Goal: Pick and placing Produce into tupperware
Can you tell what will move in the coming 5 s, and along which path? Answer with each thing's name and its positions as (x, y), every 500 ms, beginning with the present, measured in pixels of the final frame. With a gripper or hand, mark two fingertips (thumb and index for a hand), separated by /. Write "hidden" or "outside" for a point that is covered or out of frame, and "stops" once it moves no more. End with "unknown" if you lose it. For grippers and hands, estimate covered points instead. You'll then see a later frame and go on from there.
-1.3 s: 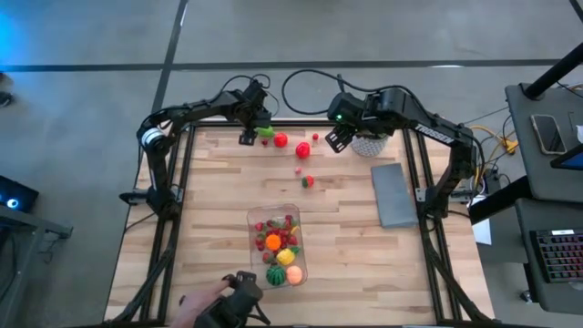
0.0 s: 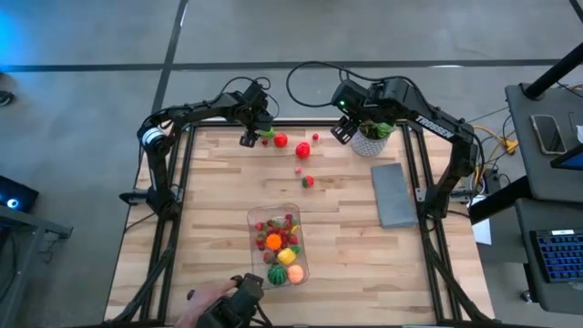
light green toy fruit: (265, 132) (266, 132) (266, 133) (267, 133) (268, 134) (268, 134) (266, 143) (264, 153) (264, 169) (271, 206) (275, 223)
robot's left gripper: (264, 124)/(260, 135) (249, 121)/(250, 133) (256, 123)/(255, 134) (267, 124)/(264, 135) (269, 127)/(266, 138) (269, 127)/(266, 136) (270, 125)/(269, 135) (265, 128)/(268, 138) (255, 164)/(256, 176) (267, 207)/(269, 217) (269, 224)/(273, 234)
robot's right gripper: (346, 123)/(357, 113) (346, 123)/(357, 113) (346, 122)/(357, 112) (347, 121)/(357, 111) (347, 121)/(358, 110) (347, 120)/(358, 110) (347, 120)/(358, 110) (346, 120)/(357, 110) (341, 129)/(353, 122) (342, 153)/(350, 141) (350, 168)/(359, 155)

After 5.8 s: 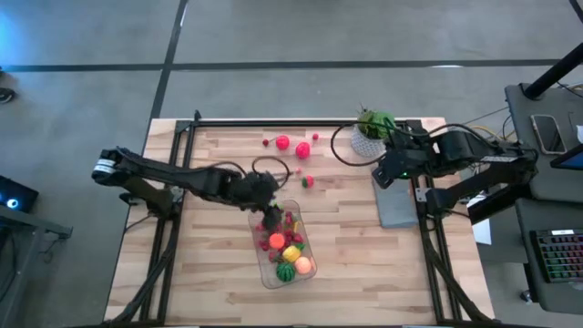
hand on the left: outside outside (220, 320)/(209, 311) (234, 310)/(226, 302) (237, 308)/(231, 300) (239, 309)/(232, 302) (235, 309)/(228, 304) (235, 309)/(228, 304) outside outside outside
robot's left gripper: (275, 199)/(283, 211) (258, 155)/(263, 168) (247, 131)/(250, 144) (259, 134)/(259, 146) (265, 136)/(265, 148) (267, 141)/(267, 151) (266, 141)/(266, 148) (267, 141)/(267, 145) (262, 145)/(262, 148) (275, 155)/(276, 158) (270, 212)/(269, 215)
robot's right gripper: (377, 160)/(388, 150) (369, 162)/(380, 153) (365, 152)/(378, 145) (367, 146)/(380, 140) (367, 147)/(380, 141) (366, 146)/(379, 141) (366, 146)/(379, 141) (366, 146)/(379, 141) (366, 146)/(379, 141) (366, 147)/(379, 140) (364, 156)/(376, 149)

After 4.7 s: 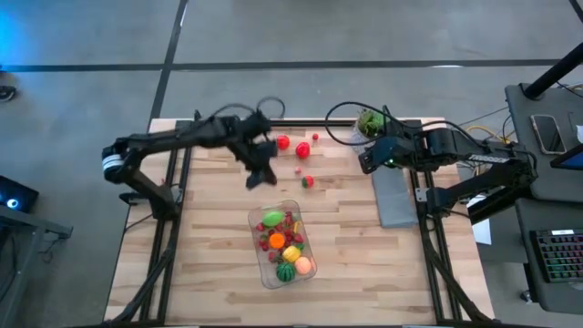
robot's left gripper: (275, 177)/(275, 180) (269, 225)/(269, 229) (280, 233)/(282, 237) (281, 220)/(285, 229) (253, 163)/(263, 168) (233, 136)/(245, 142) (234, 126)/(246, 134) (240, 127)/(251, 137) stops
robot's right gripper: (365, 148)/(378, 142) (364, 160)/(376, 152) (357, 168)/(366, 158) (348, 157)/(358, 148) (326, 164)/(336, 159) (306, 133)/(316, 131) (308, 135)/(318, 132) (312, 136)/(323, 135) (311, 137)/(321, 136) (312, 138)/(318, 138) (312, 141)/(317, 140)

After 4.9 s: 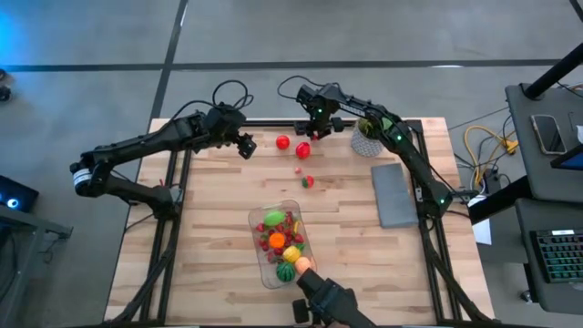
robot's left gripper: (241, 126)/(252, 135) (241, 127)/(251, 136) (241, 127)/(251, 136) (242, 127)/(252, 136) (241, 127)/(251, 136) (241, 127)/(251, 136) (241, 127)/(251, 136) (241, 127)/(251, 136) (241, 127)/(251, 136) (228, 140)/(239, 147) (213, 146)/(223, 149)
robot's right gripper: (312, 141)/(318, 140) (313, 139)/(316, 138) (314, 134)/(318, 133) (311, 136)/(322, 132) (315, 136)/(322, 132) (316, 140)/(322, 137) (316, 139)/(322, 136) (316, 137)/(321, 135) (312, 137)/(316, 134) (301, 178)/(303, 173) (285, 219)/(287, 210)

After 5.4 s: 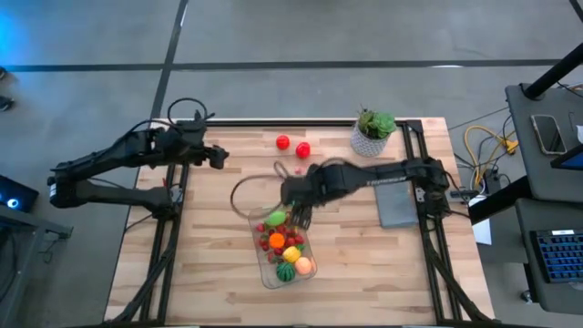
hand on the left: outside outside outside outside (244, 316)/(242, 309) (250, 314)/(247, 307) (255, 314)/(251, 307) (261, 314)/(255, 306) (267, 314)/(257, 305) (268, 319)/(258, 309) (269, 323)/(259, 313)
robot's left gripper: (217, 150)/(228, 153) (241, 154)/(250, 163) (271, 138)/(276, 151) (277, 135)/(279, 148) (280, 130)/(283, 141) (281, 134)/(283, 145) (285, 137)/(286, 148) (288, 140)/(289, 151) (286, 132)/(289, 143) (284, 144)/(288, 157) (285, 138)/(289, 154)
robot's right gripper: (296, 206)/(303, 191) (310, 170)/(319, 159) (343, 120)/(357, 112) (365, 114)/(384, 109) (367, 127)/(385, 122) stops

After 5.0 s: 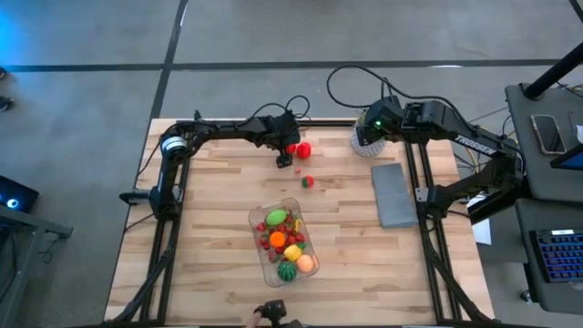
red toy apple: (290, 147) (292, 149) (291, 148) (291, 148) (280, 151) (281, 187) (286, 208) (291, 229) stops
robot's left gripper: (285, 138)/(289, 154) (290, 141)/(294, 157) (288, 142)/(292, 157) (288, 144)/(291, 156) (279, 151)/(283, 163) (282, 178)/(286, 193) (272, 215)/(280, 228) (268, 212)/(279, 227) (258, 192)/(269, 206) (238, 179)/(251, 191) (229, 170)/(243, 180)
robot's right gripper: (368, 128)/(385, 123) (368, 129)/(385, 124) (368, 129)/(385, 124) (368, 129)/(385, 124) (368, 129)/(384, 124) (364, 143)/(379, 136) (362, 159)/(376, 151) (343, 164)/(356, 154) (316, 163)/(327, 154) (301, 147)/(314, 141) (299, 152)/(311, 148)

